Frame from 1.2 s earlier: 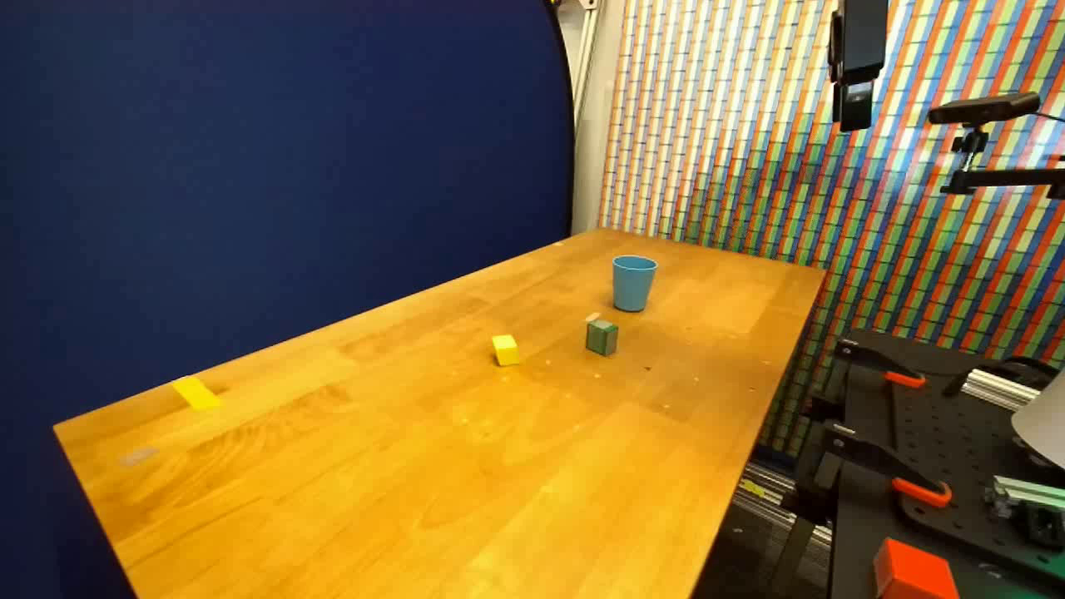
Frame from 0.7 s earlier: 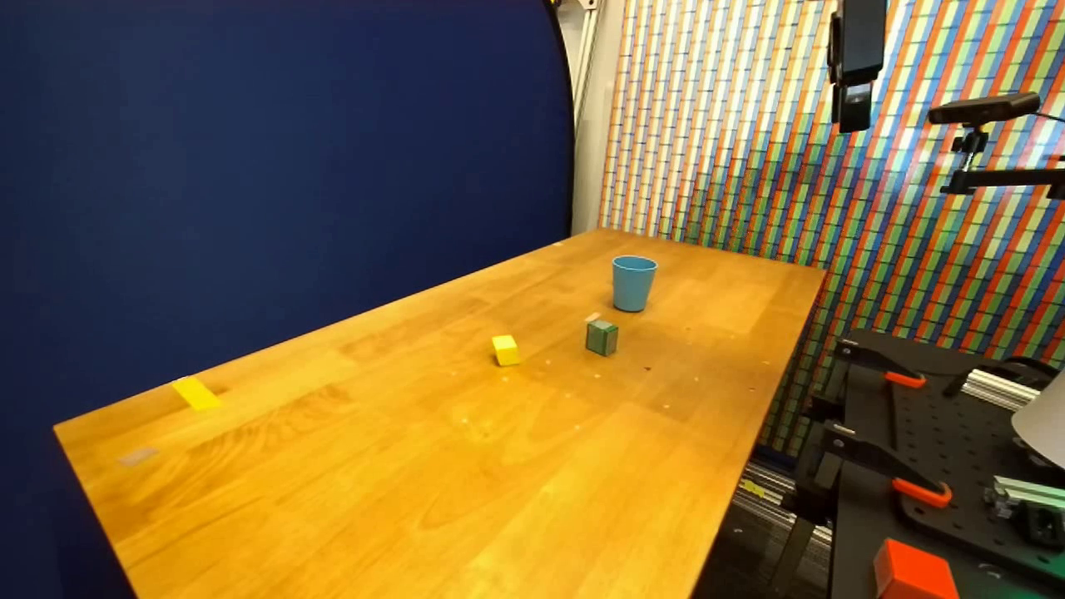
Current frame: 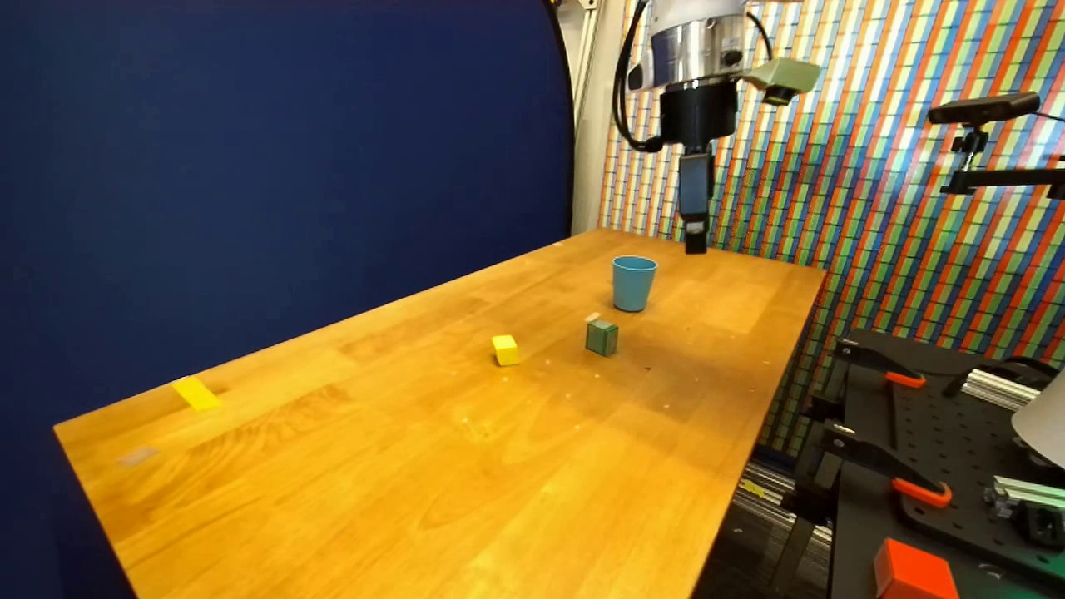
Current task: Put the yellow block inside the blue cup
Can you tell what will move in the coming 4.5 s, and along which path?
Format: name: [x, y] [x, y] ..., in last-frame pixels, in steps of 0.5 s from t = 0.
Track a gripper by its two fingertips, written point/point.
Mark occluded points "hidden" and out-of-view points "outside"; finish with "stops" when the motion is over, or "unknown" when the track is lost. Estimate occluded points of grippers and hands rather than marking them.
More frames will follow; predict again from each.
yellow block: [506, 349] [506, 349] [506, 349] [506, 346] [506, 341] [532, 295] [590, 239] [626, 229] [647, 235] hidden
gripper: [699, 231]/[697, 252] [606, 294]/[603, 321] [536, 321]/[530, 350] [517, 320]/[510, 348] [517, 335]/[514, 349] [542, 301]/[538, 312] [604, 227]/[596, 237] [652, 233]/[643, 243] [662, 232]/[649, 245] [667, 223]/[642, 246]

